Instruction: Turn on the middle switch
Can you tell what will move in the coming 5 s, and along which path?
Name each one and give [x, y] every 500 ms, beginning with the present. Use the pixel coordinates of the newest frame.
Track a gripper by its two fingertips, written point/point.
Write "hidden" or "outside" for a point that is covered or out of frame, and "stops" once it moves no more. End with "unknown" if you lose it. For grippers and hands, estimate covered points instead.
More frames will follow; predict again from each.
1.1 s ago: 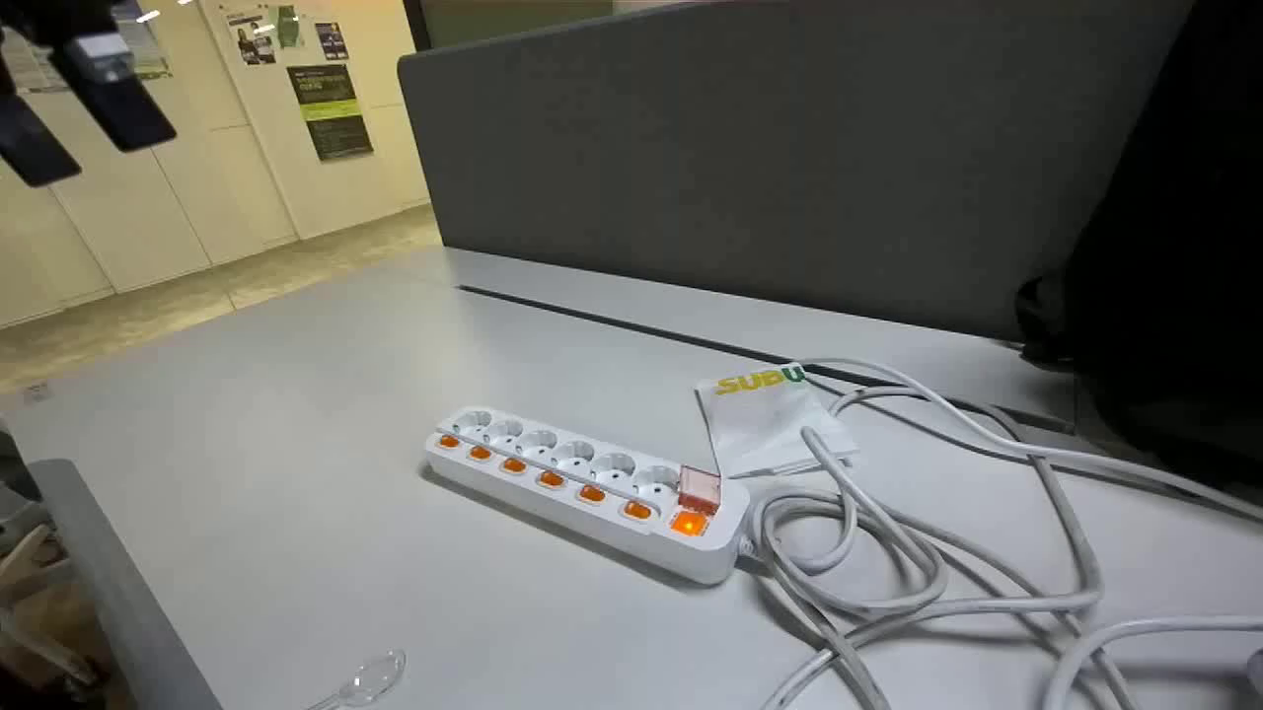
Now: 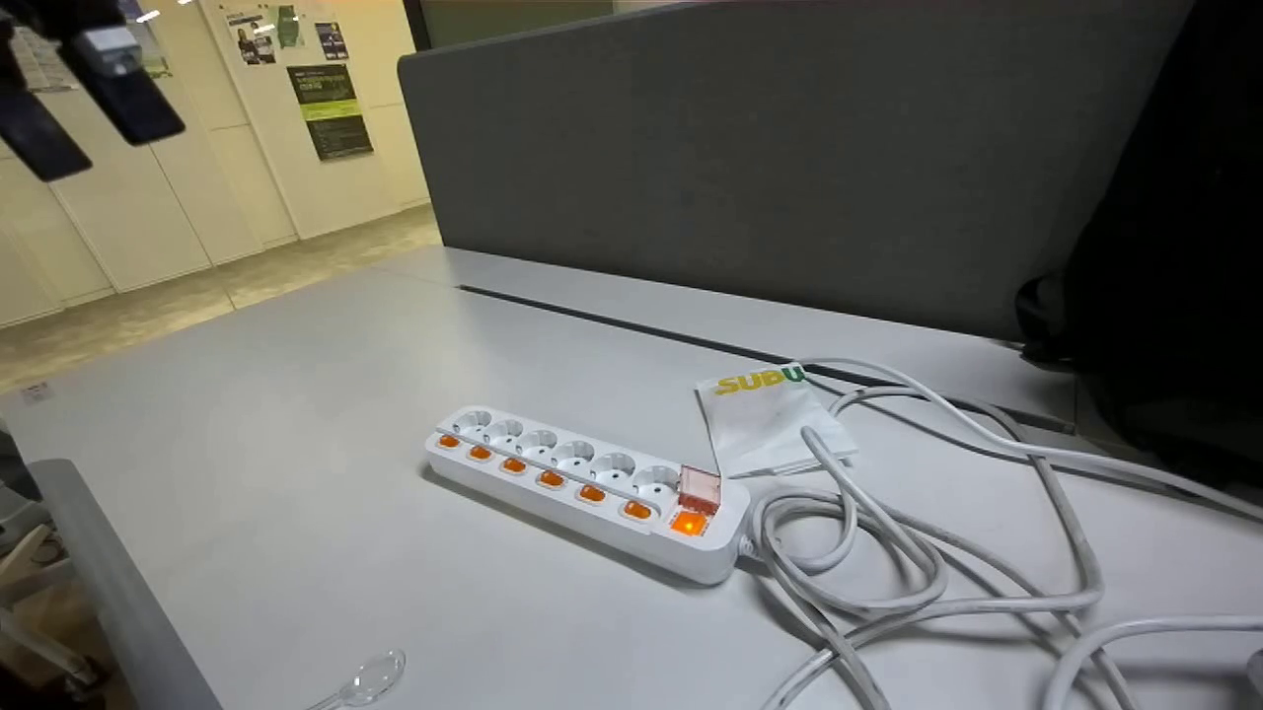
black robot gripper: [67, 174]/[158, 136] [318, 118]/[393, 67] [510, 155]/[545, 138] [560, 260]/[572, 254] [555, 306]/[565, 300] [520, 350]/[530, 344] [528, 390]/[538, 384] [536, 430]/[546, 424] [537, 453]/[547, 447] [534, 466]/[545, 460] [532, 480]/[543, 474]

